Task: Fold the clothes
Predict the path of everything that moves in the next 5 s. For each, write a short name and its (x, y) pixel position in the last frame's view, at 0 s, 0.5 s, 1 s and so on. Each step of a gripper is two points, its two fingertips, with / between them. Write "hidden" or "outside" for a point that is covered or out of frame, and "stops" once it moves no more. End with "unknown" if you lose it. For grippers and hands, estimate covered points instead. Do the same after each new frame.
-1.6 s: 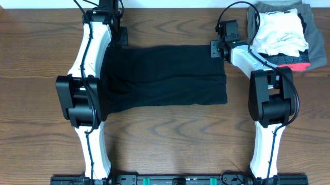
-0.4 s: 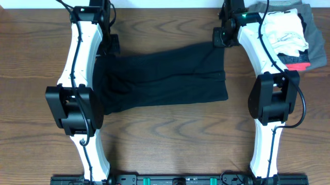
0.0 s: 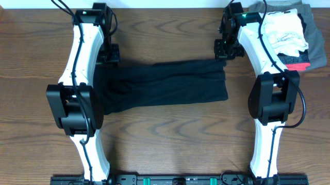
black shirt: (158, 84) (157, 86) (156, 87) (155, 87) (154, 87) (153, 87) (153, 87) (153, 87) (147, 87) (150, 85) (156, 84)
robot's left gripper: (107, 68)/(108, 68) (101, 82)/(102, 82) (90, 85)/(106, 84) (89, 80)/(104, 78) (99, 84)/(100, 84) (96, 93)/(96, 92) (92, 93)/(93, 93) (92, 92)/(93, 92) (84, 82)/(90, 80) (65, 67)/(77, 63) (61, 67)/(73, 62)
robot's right gripper: (222, 59)/(222, 59) (224, 68)/(224, 68) (227, 75)/(233, 75) (224, 72)/(230, 72) (223, 69)/(229, 70) (222, 67)/(229, 68) (218, 81)/(225, 81) (219, 86)/(226, 86) (221, 84)/(221, 84) (243, 79)/(243, 79) (228, 73)/(228, 73)

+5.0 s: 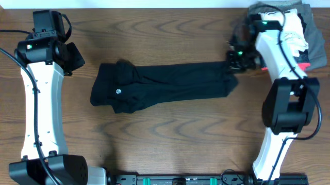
black shirt: (157, 84) (150, 85) (144, 85) stops
robot's left gripper: (61, 67)/(73, 62) (61, 67)/(73, 62) (62, 67)/(73, 62) (63, 68)/(74, 63) (64, 68)/(74, 63) (83, 73)/(90, 70) (90, 79)/(96, 76) (94, 77)/(99, 75) (91, 81)/(101, 79) (94, 86)/(102, 85) (103, 84)/(103, 84)
robot's right gripper: (226, 72)/(226, 72) (189, 75)/(189, 75) (168, 72)/(169, 71) (150, 79)/(164, 72) (164, 70)/(174, 66) (176, 72)/(182, 70) (181, 72)/(187, 70) (182, 73)/(188, 71) (182, 74)/(189, 71) (182, 74)/(189, 72) (186, 72)/(193, 70)

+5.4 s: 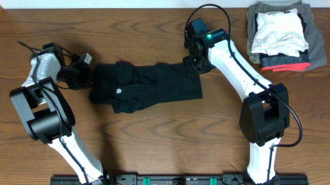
black shirt: (143, 85) (137, 84) (134, 83) (134, 82) (134, 82) (134, 82) (135, 81) (136, 80) (155, 81) (165, 82) (167, 82)
robot's left gripper: (97, 83)/(98, 83) (86, 76)/(86, 75) (82, 71)/(83, 71) (98, 62)/(99, 62) (98, 62)/(98, 62) (97, 62)/(98, 62) (99, 61)/(99, 61) (123, 56)/(124, 56) (174, 58)/(175, 58) (180, 61)/(197, 71) (178, 53)/(199, 64)
robot's right gripper: (190, 73)/(196, 71) (187, 69)/(187, 69) (186, 79)/(186, 79) (186, 82)/(186, 82) (187, 77)/(187, 77) (185, 75)/(185, 75) (178, 79)/(178, 79) (177, 84)/(177, 84) (178, 84)/(178, 84) (186, 80)/(186, 80) (217, 52)/(219, 53)

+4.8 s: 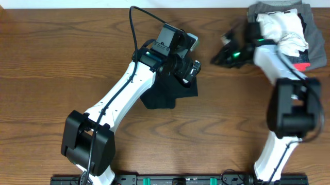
black shirt: (167, 82) (167, 82) (168, 82) (169, 80) (170, 78) (170, 78) (174, 77) (181, 78) (184, 79) (184, 79) (183, 72)
robot's left gripper: (180, 56)/(200, 68) (145, 45)/(169, 50) (98, 52)/(124, 49) (97, 53)/(123, 50) (97, 54)/(123, 52) (97, 56)/(123, 53) (97, 57)/(123, 54) (97, 58)/(123, 55) (97, 59)/(123, 57) stops
robot's right gripper: (215, 58)/(215, 59) (195, 57)/(205, 56) (180, 66)/(185, 63) (186, 45)/(186, 45) (190, 53)/(203, 50) (188, 73)/(195, 75) (193, 86)/(193, 86) (211, 86)/(212, 86) (216, 75)/(228, 77) (205, 69)/(214, 70) (187, 78)/(191, 78)

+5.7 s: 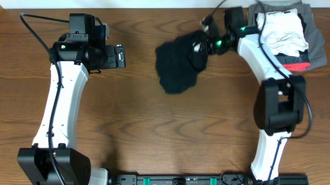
black shirt: (180, 61) (202, 20) (247, 4) (271, 2) (279, 6) (281, 14) (283, 22) (283, 22) (282, 23) (281, 25) (281, 27)
robot's right gripper: (192, 47)/(192, 47) outside outside outside outside (286, 37)/(287, 40) (299, 37)/(303, 41) outside (277, 19)/(303, 18) (275, 26)/(296, 27) (286, 18)/(310, 19)

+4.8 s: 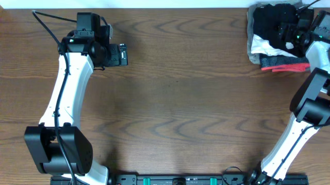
robot's right gripper: (277, 26)/(298, 28) outside (253, 1)/outside (237, 7)/(257, 8) (246, 3)/(276, 6) (250, 40)/(282, 42) (246, 88)/(273, 91) (243, 102)/(268, 105) (244, 102)/(272, 103) stops

